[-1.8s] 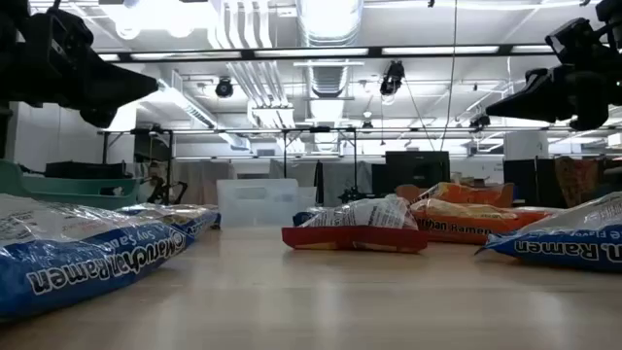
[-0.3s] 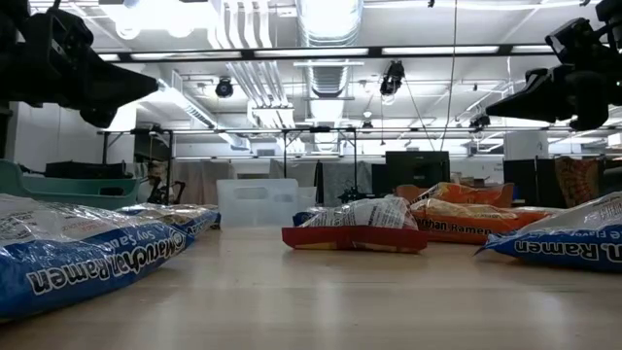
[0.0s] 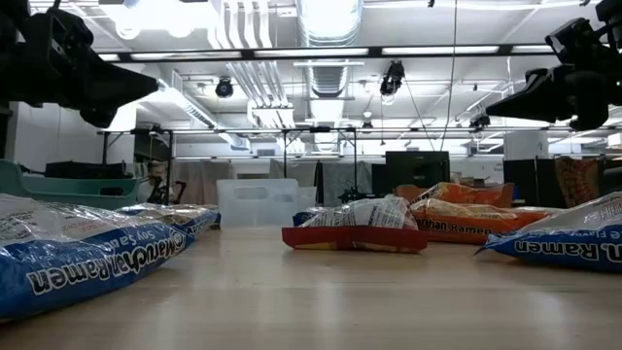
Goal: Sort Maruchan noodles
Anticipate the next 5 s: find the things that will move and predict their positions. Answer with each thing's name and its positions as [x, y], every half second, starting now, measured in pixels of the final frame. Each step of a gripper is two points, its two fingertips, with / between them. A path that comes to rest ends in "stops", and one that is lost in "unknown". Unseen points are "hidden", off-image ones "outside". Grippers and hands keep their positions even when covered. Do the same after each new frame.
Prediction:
robot's left gripper: [157, 88]/[156, 86] [157, 88]/[156, 85] [157, 88]/[156, 86] [157, 88]/[156, 86] [157, 88]/[156, 85] [154, 47]/[152, 42] [151, 21]/[149, 16] [189, 14]/[188, 9] [244, 46]/[245, 43] [260, 106]/[261, 104] [238, 168]/[240, 167]
robot's right gripper: [487, 128]/[487, 128] [487, 128]/[487, 128] [487, 128]/[487, 128] [487, 128]/[487, 128] [487, 128]/[487, 128] [479, 102]/[479, 102] [463, 50]/[463, 50] [446, 46]/[446, 46] [451, 32]/[451, 32] stops

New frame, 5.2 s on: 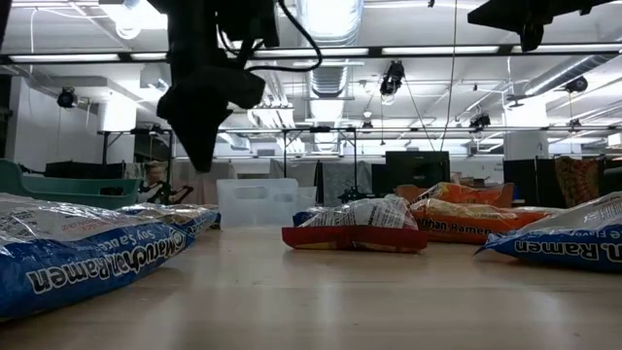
blue ramen packet: [165, 222] [165, 222] [161, 221] [157, 220] [157, 217] [174, 202] [208, 193] [245, 184] [283, 176] [278, 198] [275, 205]
robot's left gripper: [202, 172]/[204, 171] [209, 173]/[201, 172] [187, 186]/[180, 187] [188, 213]/[180, 214] [181, 221]/[177, 222] [191, 201]/[191, 200] [254, 90]/[254, 90] [286, 105]/[286, 106] [290, 159]/[290, 159] [291, 169]/[291, 171] [291, 172]/[291, 175]
robot's right gripper: [451, 38]/[451, 38] [453, 46]/[453, 46] stops

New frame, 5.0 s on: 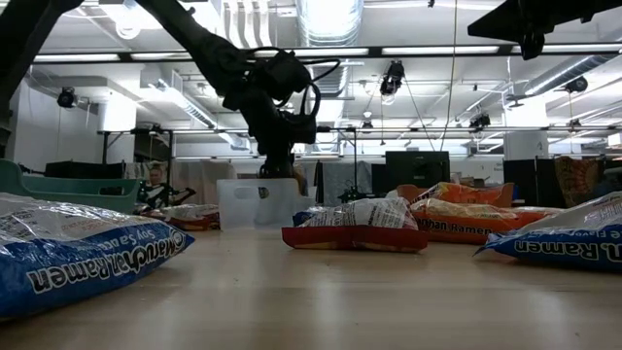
orange ramen packet: [455, 202] [455, 202] [455, 202] [455, 202] [455, 202] [455, 202] [455, 202] [456, 205] [444, 180] [428, 148] [422, 128]
robot's left gripper: [291, 172]/[291, 175] [287, 155]/[286, 168] [304, 115]/[306, 115] [327, 86]/[326, 85] [332, 80]/[331, 80] [325, 61]/[323, 62] [289, 36]/[290, 34] outside outside [262, 2]/outside [259, 13]/[263, 8]
robot's right gripper: [453, 50]/[453, 50] [453, 51]/[454, 51] [448, 70]/[448, 70] [434, 103]/[434, 103] [424, 102]/[425, 104] [477, 152]/[465, 155] [463, 188]/[449, 181] [458, 215]/[445, 206] [448, 205]/[447, 205] [435, 148]/[435, 148] [410, 91]/[410, 91]

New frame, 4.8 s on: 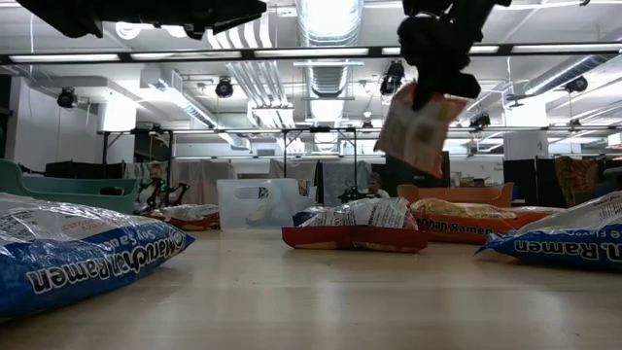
orange ramen packet: [418, 129] [428, 125] [432, 140] [429, 169] [427, 176] [423, 185] [420, 196] stops
robot's left gripper: [260, 13]/[264, 8] [254, 23]/[259, 19] [245, 34]/[253, 32] [245, 34]/[253, 32] [245, 33]/[253, 30] [245, 32]/[253, 30] [246, 33]/[254, 31] [254, 47]/[262, 46] [284, 77]/[290, 76] [295, 141]/[296, 142] [288, 143]/[287, 141]
robot's right gripper: [415, 107]/[415, 107] [422, 90]/[422, 90] [433, 127]/[433, 127] [428, 155]/[428, 156] [428, 161]/[428, 161] [421, 157]/[429, 164] [402, 121]/[409, 131] [413, 118]/[420, 127] [426, 130]/[432, 138] [409, 146]/[414, 153] [412, 162]/[410, 169]

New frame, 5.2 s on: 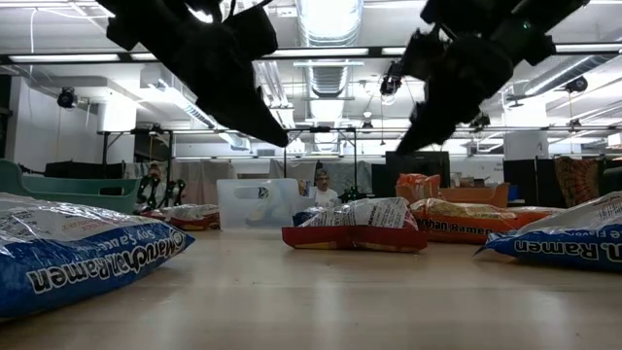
red and yellow roast beef ramen packet: [356, 227] [356, 227] [356, 227] [356, 227] [352, 228] [347, 223] [341, 180] [333, 158] [327, 147] stops
robot's left gripper: [284, 142]/[283, 138] [277, 138]/[275, 124] [255, 83]/[249, 63] [245, 56]/[239, 32] [250, 53]/[247, 31] [272, 14]/outside [282, 28]/[287, 13] [300, 83]/[307, 81] [317, 113]/[322, 111] stops
robot's right gripper: [401, 144]/[397, 150] [400, 123]/[381, 131] [443, 179]/[411, 176] [424, 195]/[396, 184] [396, 230]/[374, 216] [371, 222]/[370, 221] [352, 151]/[352, 151] [335, 120]/[335, 120] [334, 116]/[334, 116] [332, 114]/[332, 114] [329, 111]/[329, 121]

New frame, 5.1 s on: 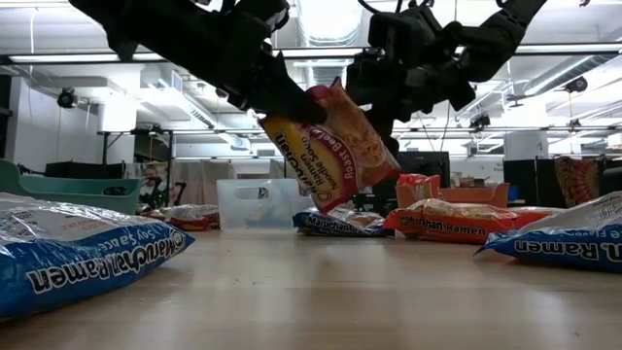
red and yellow roast beef ramen packet: [329, 145] [306, 117] [170, 92] [103, 126] [73, 146] [60, 150] [79, 164] [92, 174] [95, 180] [96, 183] [97, 186]
robot's left gripper: [322, 115]/[322, 115] [303, 84]/[303, 84] [178, 63]/[178, 63] [110, 106]/[111, 106] [75, 124]/[75, 124] [79, 126]/[80, 126] [104, 144]/[105, 144] [107, 158]/[114, 160] [137, 123]/[152, 126] [139, 106]/[147, 110] [64, 179]/[67, 182]
robot's right gripper: [329, 109]/[329, 125] [342, 60]/[338, 89] [353, 48]/[349, 72] [345, 94]/[344, 115] [343, 117]/[342, 137] stops

